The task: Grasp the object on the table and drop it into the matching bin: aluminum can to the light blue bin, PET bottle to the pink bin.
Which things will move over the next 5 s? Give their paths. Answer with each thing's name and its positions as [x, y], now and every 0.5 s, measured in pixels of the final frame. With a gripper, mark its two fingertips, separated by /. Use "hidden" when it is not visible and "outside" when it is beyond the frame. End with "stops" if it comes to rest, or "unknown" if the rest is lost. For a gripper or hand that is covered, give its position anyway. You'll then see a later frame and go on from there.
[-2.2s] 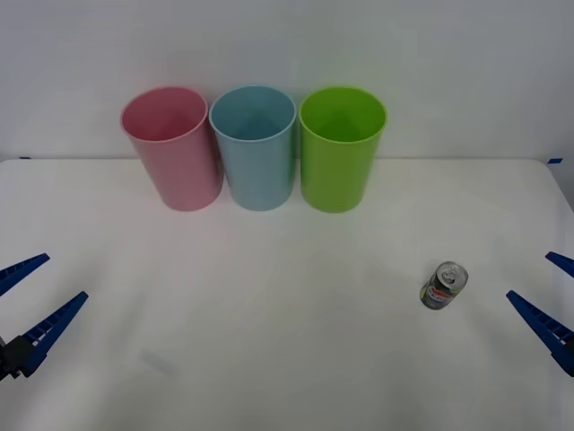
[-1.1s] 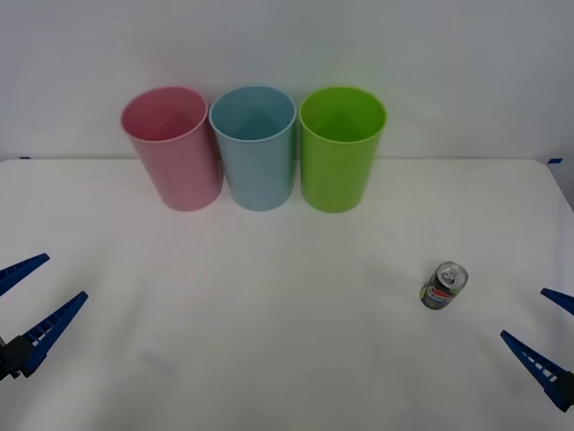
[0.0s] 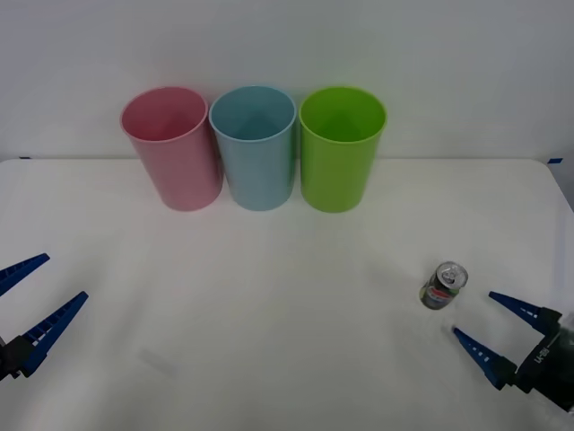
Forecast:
black Pepsi can: [444, 286] [444, 286] [444, 286] [444, 286] [442, 286] [439, 286] [434, 272] [428, 241] [416, 203] [378, 158] [340, 112]
right gripper: [454, 330]/[490, 294] [429, 314]/[470, 284] [412, 302]/[455, 273] [404, 296]/[448, 268] [404, 289]/[440, 267] [414, 283]/[433, 271] [415, 270]/[427, 260] [409, 239]/[422, 228] [396, 201]/[408, 191] [357, 155]/[370, 146] [319, 109]/[333, 101]

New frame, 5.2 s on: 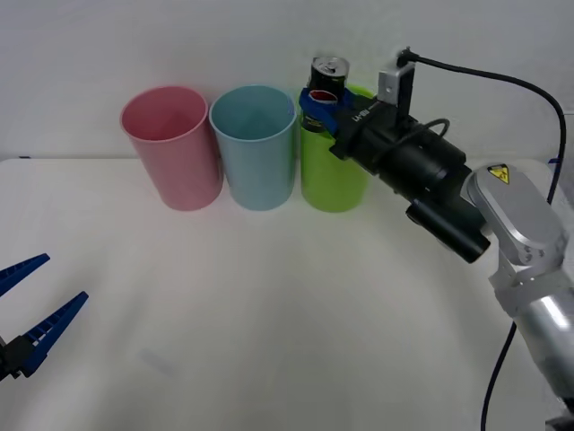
black Pepsi can: [325, 94] [282, 77] [256, 65] [250, 60] hidden hidden hidden hidden hidden hidden hidden
right gripper: [303, 91]/[317, 83] [262, 75]/[276, 67] [235, 64]/[251, 56] [228, 60]/[247, 50] [220, 63]/[257, 48] [232, 82]/[282, 57] [273, 113]/[318, 81] [314, 146]/[355, 106] [374, 212]/[413, 165] [424, 262]/[463, 212] [462, 292]/[504, 242]

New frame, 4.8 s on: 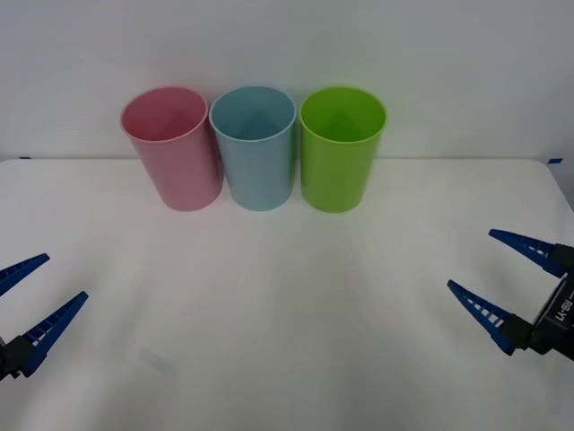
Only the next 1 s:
right gripper: [448, 282]/[490, 232] [481, 308]/[525, 259] [514, 333]/[561, 286]

